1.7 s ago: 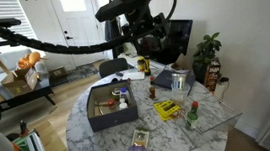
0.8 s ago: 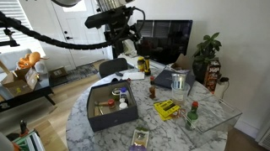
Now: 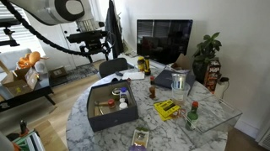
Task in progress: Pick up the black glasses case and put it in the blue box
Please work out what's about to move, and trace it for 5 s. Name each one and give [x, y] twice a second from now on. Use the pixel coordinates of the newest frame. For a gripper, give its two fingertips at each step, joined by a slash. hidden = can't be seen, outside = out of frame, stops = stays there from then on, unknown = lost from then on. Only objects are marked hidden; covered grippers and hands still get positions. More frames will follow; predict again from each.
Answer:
black glasses case: [114, 82] [114, 82] [114, 82] [114, 82] [114, 82] [114, 82] [114, 81] [113, 78] [112, 64] [112, 59] [113, 60]
gripper: [108, 60]/[93, 63] [99, 68]/[86, 71] [105, 68]/[94, 71] [109, 69]/[99, 71] [121, 74]/[111, 76] [126, 78]/[117, 79] [125, 82]/[121, 83] [121, 79]/[121, 79] [122, 63]/[121, 63] [123, 59]/[122, 59] [123, 59]/[123, 59]

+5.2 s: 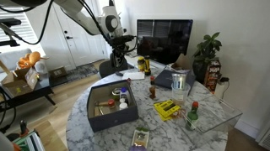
black glasses case: [114, 60] [118, 67] [115, 73] [109, 81] [104, 89] [98, 94] [92, 93] [94, 93] [97, 92] [101, 95] [100, 97]
gripper: [125, 59]/[124, 59] [131, 67]/[130, 67] [128, 71]/[127, 71] [123, 78]/[123, 78] [112, 92]/[111, 92] [111, 92]/[110, 92] [106, 89]/[105, 89] [105, 87]/[105, 87] [108, 87]/[108, 87] [111, 92]/[110, 92] [109, 94]/[109, 94]

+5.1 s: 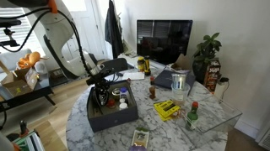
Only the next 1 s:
gripper: [109, 94]/[108, 94] [110, 94]/[109, 94] [112, 89]/[105, 93]

